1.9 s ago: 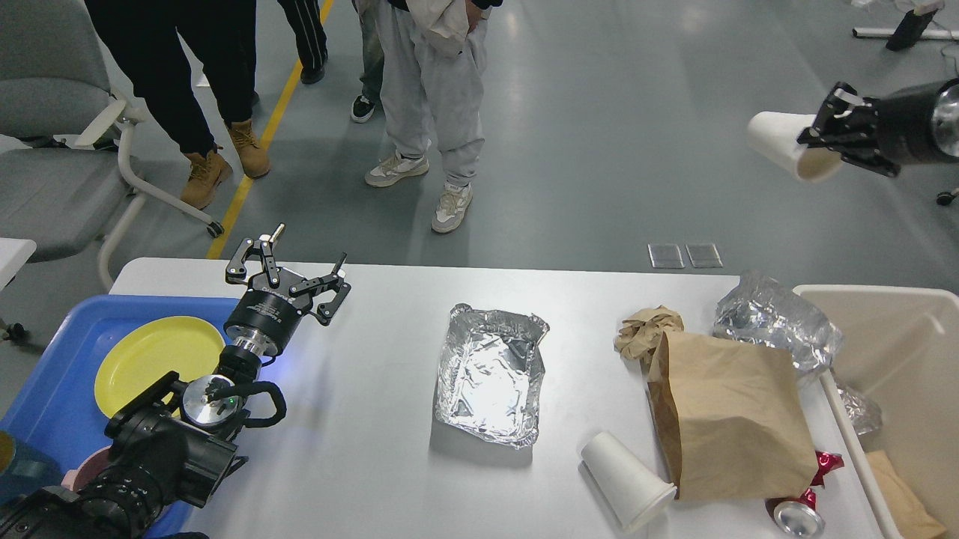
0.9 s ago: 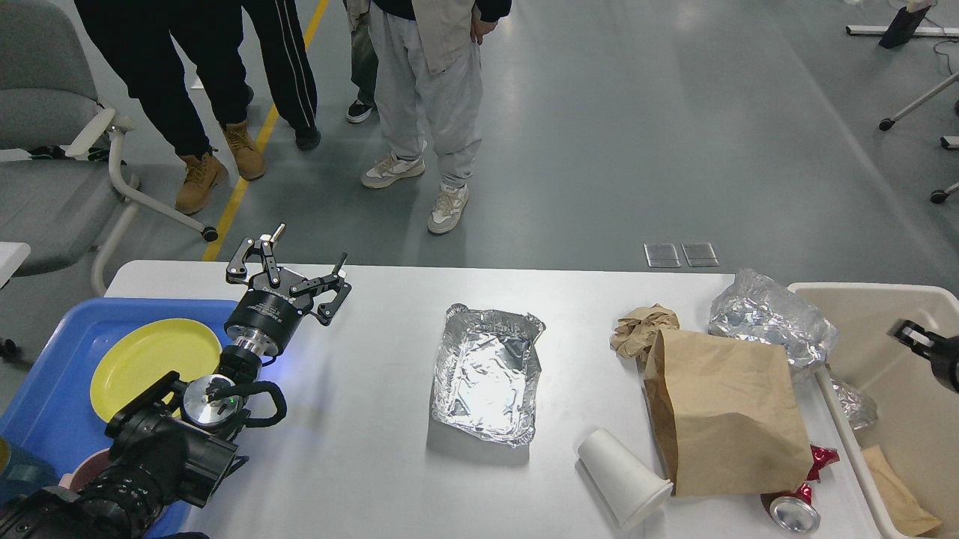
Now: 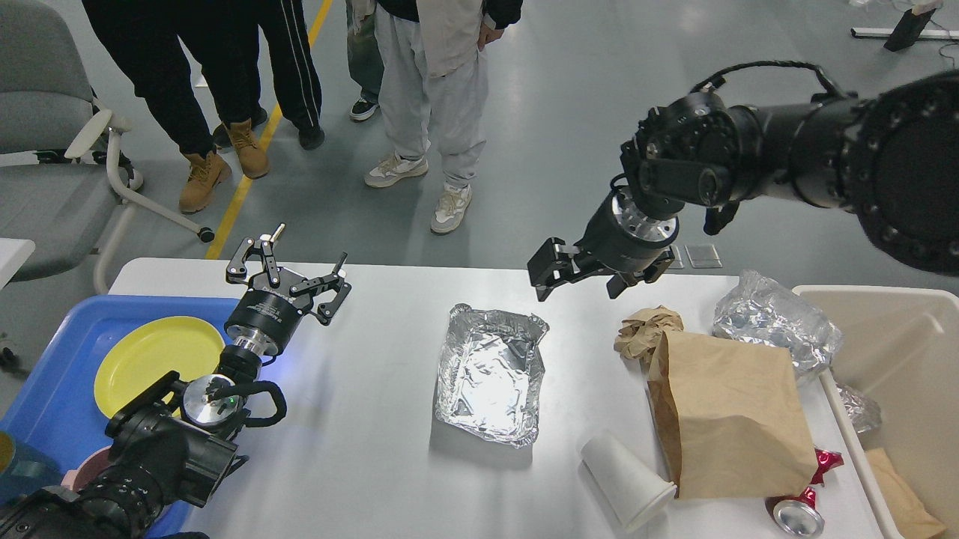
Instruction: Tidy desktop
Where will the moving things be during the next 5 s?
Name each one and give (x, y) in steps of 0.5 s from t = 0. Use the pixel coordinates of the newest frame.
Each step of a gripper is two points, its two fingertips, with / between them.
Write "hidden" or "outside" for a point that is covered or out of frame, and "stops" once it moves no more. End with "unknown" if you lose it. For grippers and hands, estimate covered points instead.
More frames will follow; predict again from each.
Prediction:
aluminum foil tray: (490, 374) (489, 374) (489, 374) (503, 377) (516, 344) (605, 193) (778, 208) (893, 318) (881, 430) (882, 443) (883, 443)
robot's right gripper: (543, 297)/(608, 293) (511, 366)/(569, 368) (521, 378)/(570, 383) (547, 391)/(547, 391) (551, 375)/(551, 375) (635, 218)/(635, 218) (810, 216)/(810, 216) outside (923, 356)/outside (736, 217)/(800, 229) (644, 260)/(717, 262)

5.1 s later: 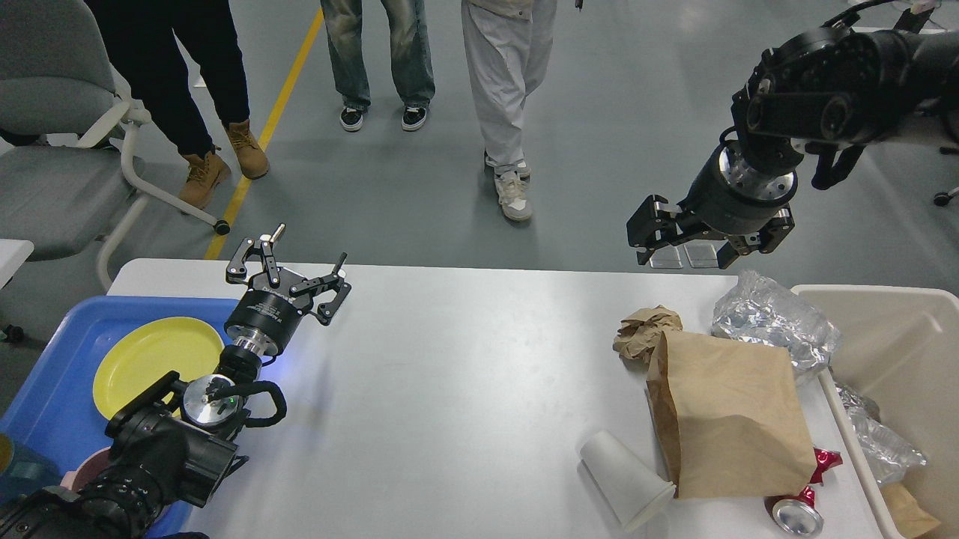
brown paper bag: (728, 416) (728, 416) (728, 416) (746, 421) (740, 424) (743, 430) (753, 424) stops
crushed red can: (802, 497) (802, 497) (802, 497) (822, 500) stops
robot's right gripper: (643, 261)/(717, 263) (647, 319)/(716, 324) (700, 370)/(766, 384) (738, 389)/(802, 405) (746, 408)/(746, 408) (747, 407)/(747, 407) (765, 396)/(765, 396) (785, 346)/(806, 355) (794, 329)/(860, 358) (764, 341)/(834, 373) (790, 363)/(861, 395)

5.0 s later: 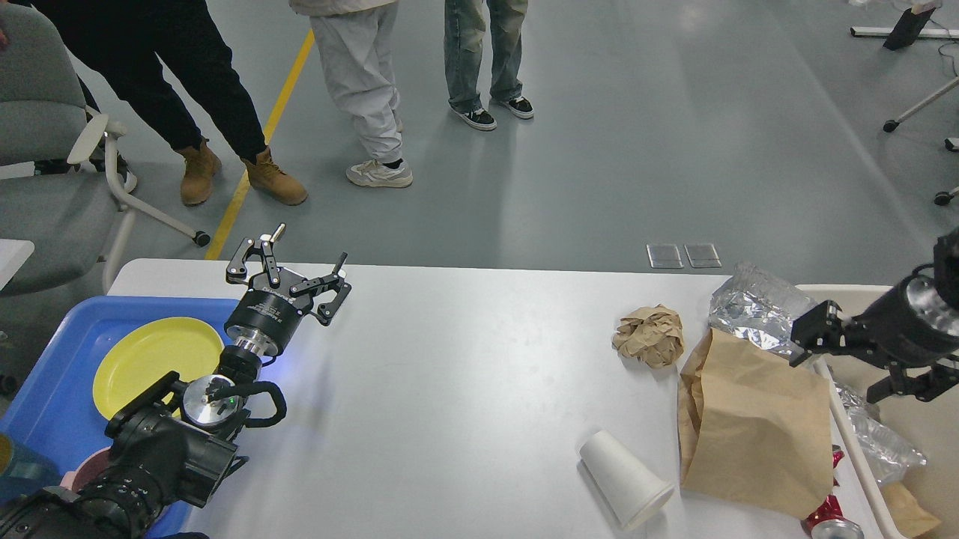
brown paper bag: (754, 424) (752, 427) (753, 444) (744, 437) (755, 355) (791, 246) (916, 298) (909, 368) (865, 397) stops
crushed red can: (829, 499) (829, 499) (837, 505) (828, 486) (836, 415) (873, 320) hidden hidden (922, 507) (914, 508) (910, 509)
robot's right gripper: (794, 368)/(866, 400) (788, 416)/(852, 451) (807, 443)/(807, 443) (798, 437)/(798, 437) (810, 383)/(810, 383) (840, 258)/(840, 258) outside outside (925, 270)/outside (759, 198)/(829, 222) (757, 283)/(822, 307)

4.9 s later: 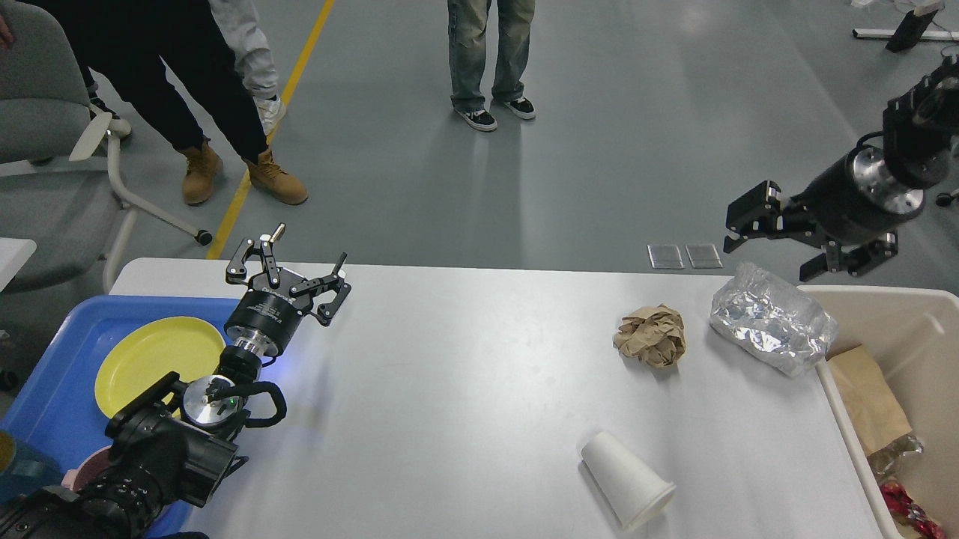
crushed red can: (910, 509) (910, 509) (910, 509) (910, 509) (910, 510) (910, 512) (911, 516) (921, 527) stops
crumpled foil container: (770, 317) (770, 317) (769, 317) (759, 309) (793, 346) (838, 394) (883, 448) (897, 487) stops
crumpled brown paper ball: (649, 335) (649, 335) (649, 335) (623, 340) stops
robot's right gripper: (734, 257)/(803, 282) (806, 330)/(861, 361) (799, 366)/(810, 374) (799, 356)/(799, 356) (857, 260)/(857, 260) outside outside (782, 209)/(841, 238) (630, 302)/(702, 309) (623, 435)/(691, 430) (610, 481)/(660, 463)

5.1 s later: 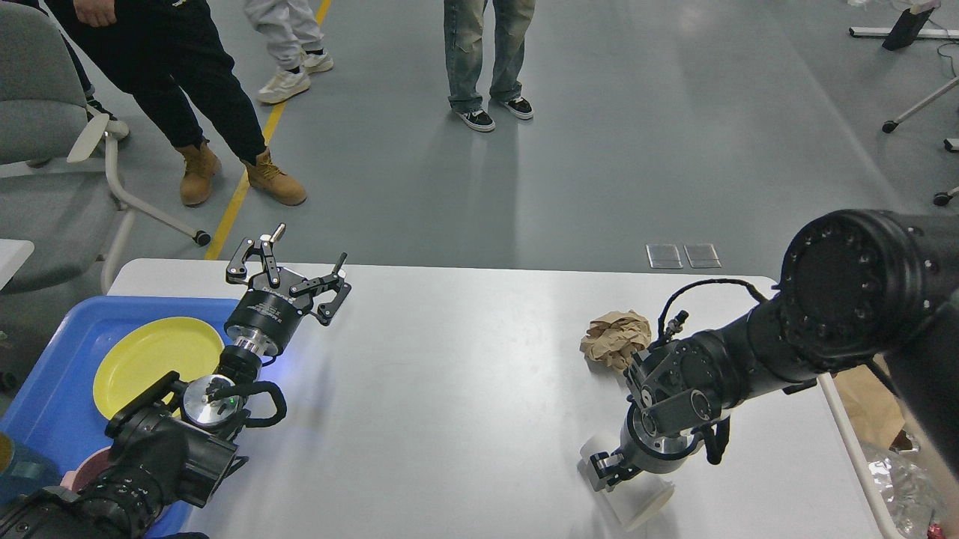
white paper cup: (626, 479) (635, 478) (650, 438) (752, 379) (892, 333) hidden hidden (857, 430) stops
robot's right gripper: (611, 484)/(659, 465) (635, 485)/(645, 481) (657, 450)/(657, 450) (690, 287)/(690, 287) (904, 305)/(910, 308) outside (877, 288)/(941, 323) (697, 196)/(764, 212) (631, 317)/(689, 325) (623, 330)/(672, 344) (641, 354)/(641, 354)

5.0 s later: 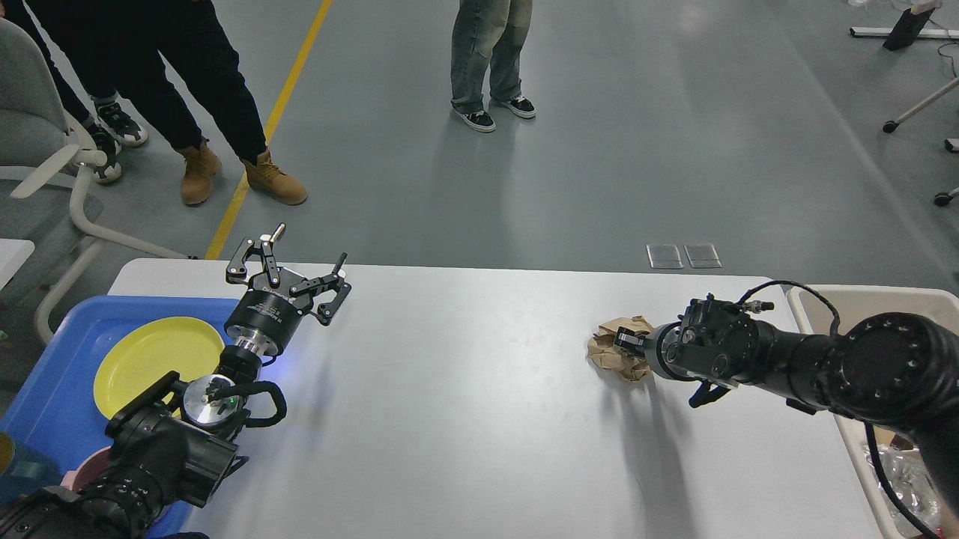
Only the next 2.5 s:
crumpled brown paper ball: (623, 347) (693, 312) (824, 288) (944, 302) hidden hidden
robot's right gripper: (641, 354)/(641, 354) (707, 315)/(707, 315) (843, 198)/(843, 198) outside (932, 298)/(953, 357) (794, 173)/(741, 217)

